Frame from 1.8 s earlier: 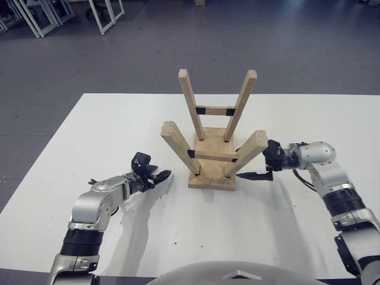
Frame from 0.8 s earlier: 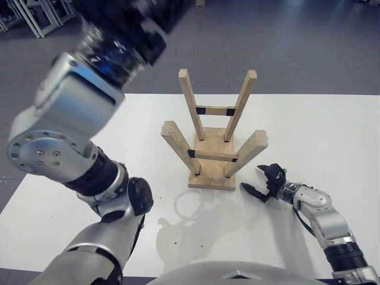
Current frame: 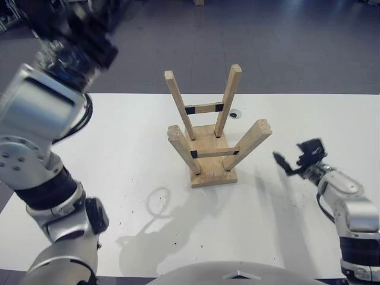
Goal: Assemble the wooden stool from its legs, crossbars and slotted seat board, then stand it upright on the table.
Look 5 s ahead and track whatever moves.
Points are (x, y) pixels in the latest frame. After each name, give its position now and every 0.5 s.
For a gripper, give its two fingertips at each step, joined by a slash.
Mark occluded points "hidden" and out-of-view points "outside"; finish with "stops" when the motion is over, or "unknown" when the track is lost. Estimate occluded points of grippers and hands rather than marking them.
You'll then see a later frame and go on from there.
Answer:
wooden stool: (213, 137) (213, 137) (215, 133) (218, 129) (215, 128) (213, 128) (213, 128) (213, 130) (213, 136) (213, 141) (217, 167)
left gripper: outside (175, 165)/(151, 162) (171, 165)/(147, 163) (166, 165)/(141, 164) (136, 154)/(108, 158) (154, 151)/(130, 139) (190, 145)/(174, 126) (200, 138)/(189, 124) (190, 140)/(181, 126) (181, 142)/(172, 129) (182, 148)/(180, 139)
right gripper: (273, 152)/(297, 144) (263, 47)/(288, 51) (262, 62)/(285, 63) (263, 106)/(285, 101) (226, 119)/(246, 107) (232, 133)/(250, 123) (252, 142)/(269, 134) (257, 141)/(273, 132) (262, 139)/(273, 126) (267, 137)/(273, 120) (261, 146)/(260, 138)

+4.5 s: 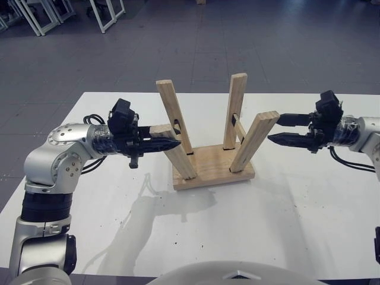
wooden stool: (213, 141) (217, 167) (221, 193) (225, 186) (229, 179) (231, 172) (229, 167) (224, 173) (221, 140) (224, 127) (224, 124)
left gripper: (181, 142)/(172, 129) (182, 148)/(180, 139) (183, 153)/(188, 148) (180, 176)/(181, 165) (177, 199)/(175, 182) (178, 207)/(175, 189) (187, 194)/(183, 179) (168, 170)/(166, 162) (170, 117)/(168, 126) (161, 86)/(163, 102) (140, 80)/(138, 89)
right gripper: (267, 137)/(273, 120) (261, 146)/(260, 138) (255, 155)/(247, 156) (269, 180)/(264, 171) (282, 204)/(282, 186) (284, 213)/(285, 192) (267, 198)/(269, 183) (278, 170)/(275, 164) (256, 108)/(258, 118) (256, 95)/(259, 107) (284, 90)/(291, 106)

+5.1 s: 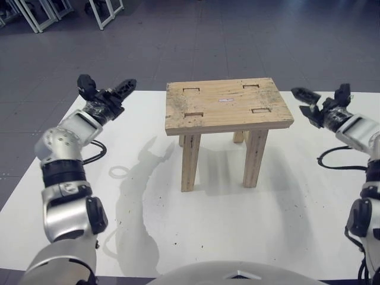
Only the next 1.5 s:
left gripper: (135, 80)/(132, 87) (151, 128)/(126, 130) stops
right gripper: (292, 90)/(299, 106) (268, 132)/(295, 133) (263, 131)/(289, 131) (259, 131)/(284, 130)

